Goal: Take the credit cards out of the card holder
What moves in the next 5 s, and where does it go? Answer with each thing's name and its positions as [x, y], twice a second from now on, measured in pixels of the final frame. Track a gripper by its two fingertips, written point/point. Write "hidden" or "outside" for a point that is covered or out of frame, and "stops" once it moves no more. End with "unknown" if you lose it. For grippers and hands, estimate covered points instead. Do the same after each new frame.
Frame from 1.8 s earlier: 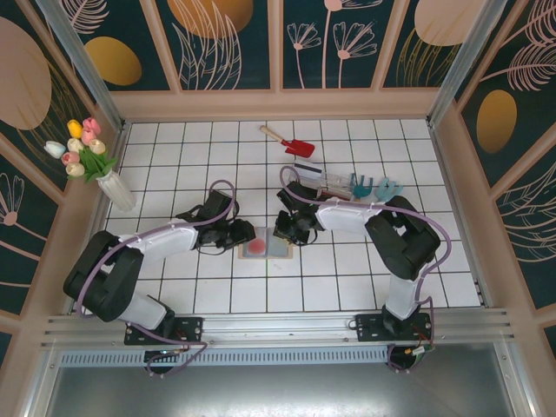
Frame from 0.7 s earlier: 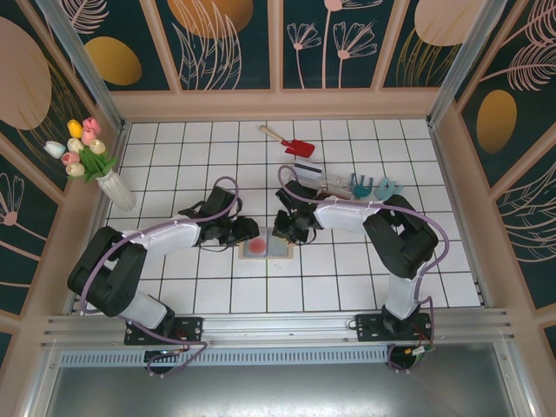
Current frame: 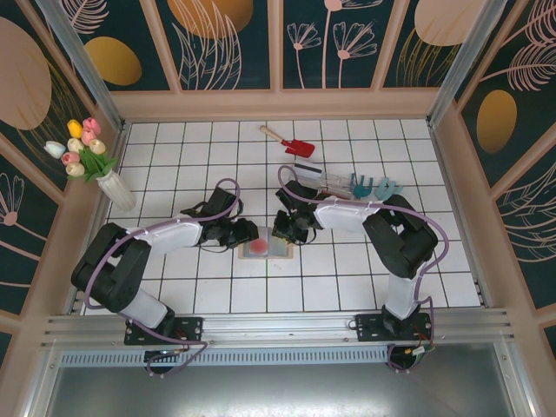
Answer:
red credit card: [258, 242] [261, 240] [271, 239] stops
robot's left gripper: [250, 232]/[258, 229] [259, 229]/[266, 226] [271, 230]/[278, 227] [266, 225]/[271, 222] [266, 234]/[271, 231] [268, 233]/[274, 231] [263, 233]/[271, 231] [265, 234]/[272, 232] stops
robot's right gripper: [274, 234]/[278, 235] [273, 233]/[277, 234] [285, 217]/[290, 220] [282, 219]/[286, 220] [281, 235]/[284, 236] stops

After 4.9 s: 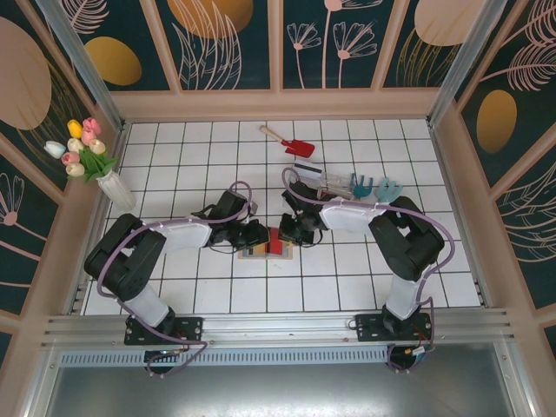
red credit card: [274, 241] [266, 229] [259, 217] [267, 197] [287, 182] [307, 174] [327, 167] [339, 172] [332, 182] [334, 188] [335, 192]
robot's left gripper: [268, 234]/[271, 233] [266, 233]/[266, 233] [250, 217]/[250, 217] [261, 188]/[261, 187] [266, 177]/[266, 176] [262, 179]/[266, 175] [226, 193]/[249, 182] [219, 196]/[245, 187] [219, 197]/[246, 188] [221, 201]/[247, 192] [221, 202]/[247, 193]
robot's right gripper: [280, 238]/[283, 239] [280, 237]/[283, 238] [277, 220]/[287, 223] [280, 180]/[293, 186] [281, 171]/[283, 174] [281, 173]/[281, 173] [324, 155]/[324, 155] [343, 166]/[343, 166] [323, 182]/[323, 182] [327, 189]/[327, 189] [329, 188]/[330, 188]

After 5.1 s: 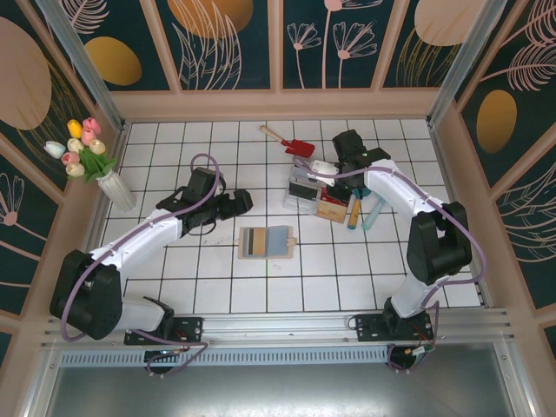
robot's left gripper: [221, 203]/[247, 194] [221, 204]/[247, 195] [222, 206]/[248, 197] [222, 207]/[247, 198] [225, 215]/[250, 206] [233, 225]/[253, 217] [243, 228]/[253, 224] [246, 230]/[252, 227] stops
robot's right gripper: [330, 188]/[330, 188] [328, 189]/[328, 188] [329, 193]/[330, 189] [330, 190]/[332, 184] [311, 186]/[320, 174] [280, 218]/[292, 215] [265, 232]/[271, 233] [263, 237]/[266, 238] stops

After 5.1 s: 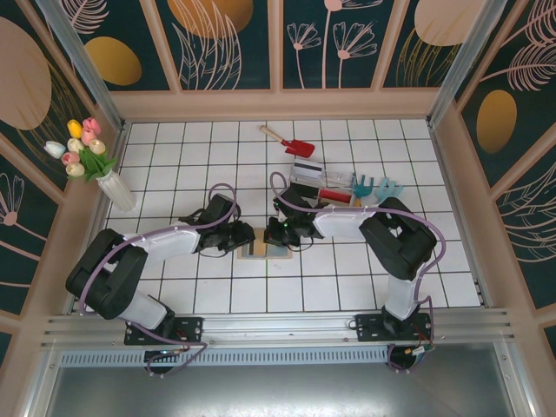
gold credit card: [256, 242] [258, 242] [258, 242] [258, 242] [258, 243] [259, 244] [261, 244] [267, 242] [277, 239] [288, 211] [286, 188]
robot's left gripper: [246, 233]/[253, 230] [245, 234]/[250, 232] [247, 228]/[250, 227] [242, 227]/[247, 226] [250, 229]/[252, 228] [250, 231]/[251, 231] [248, 231]/[254, 229] [249, 232]/[252, 231] [248, 231]/[255, 229] [247, 204]/[265, 194] [264, 181]/[274, 172]
robot's right gripper: [264, 240]/[264, 240] [264, 240]/[267, 240] [264, 240]/[266, 241] [263, 240]/[267, 241] [263, 241]/[267, 242] [262, 242]/[265, 243] [268, 241]/[268, 241] [264, 242]/[269, 244] [271, 238]/[272, 238] [299, 207]/[299, 207] [290, 182]/[290, 182]

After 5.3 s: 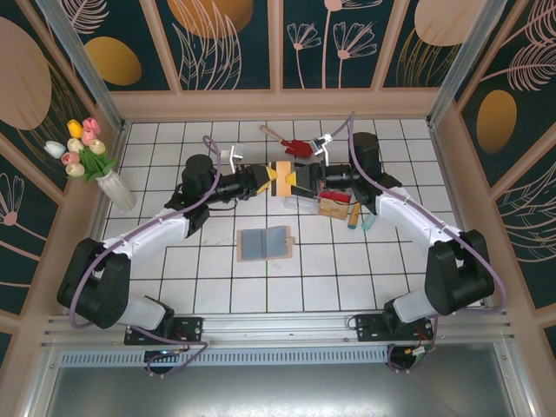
gold credit card: [280, 179] [279, 175] [278, 175] [286, 175] [320, 174] [328, 193] [331, 203] [331, 206] stops
robot's left gripper: [274, 169]/[276, 167] [274, 164]/[274, 163] [272, 164]/[272, 164] [261, 183]/[269, 173] [228, 206]/[250, 195] [224, 212]/[247, 202] [223, 219]/[246, 209] [227, 226]/[248, 215] stops
robot's right gripper: [287, 178]/[287, 178] [285, 164]/[286, 165] [283, 164]/[283, 165] [286, 162]/[287, 162] [319, 162]/[319, 161] [323, 186]/[324, 185] [326, 197]/[326, 197] [325, 200]/[325, 200] [324, 203]/[325, 201] [322, 201]/[324, 194] [309, 203]/[321, 180]

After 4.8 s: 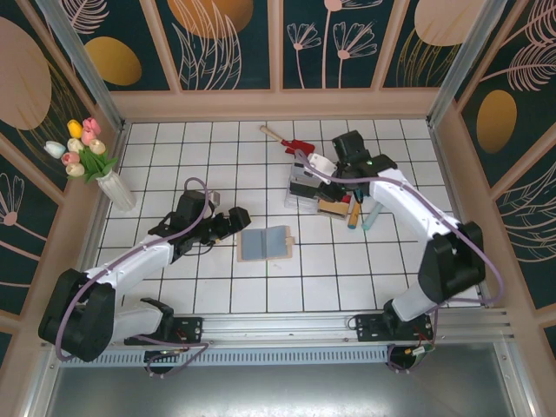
robot's left gripper: [227, 222]/[248, 212] [228, 222]/[248, 211] [230, 227]/[249, 216] [243, 230]/[255, 224] [242, 233]/[253, 228] [244, 235]/[254, 230] [243, 236]/[254, 231] [244, 237]/[253, 233] stops
robot's right gripper: [318, 189]/[323, 179] [305, 198]/[327, 177] [297, 190]/[323, 193] [269, 216]/[284, 219] [268, 226]/[284, 229] [269, 231]/[285, 233] stops

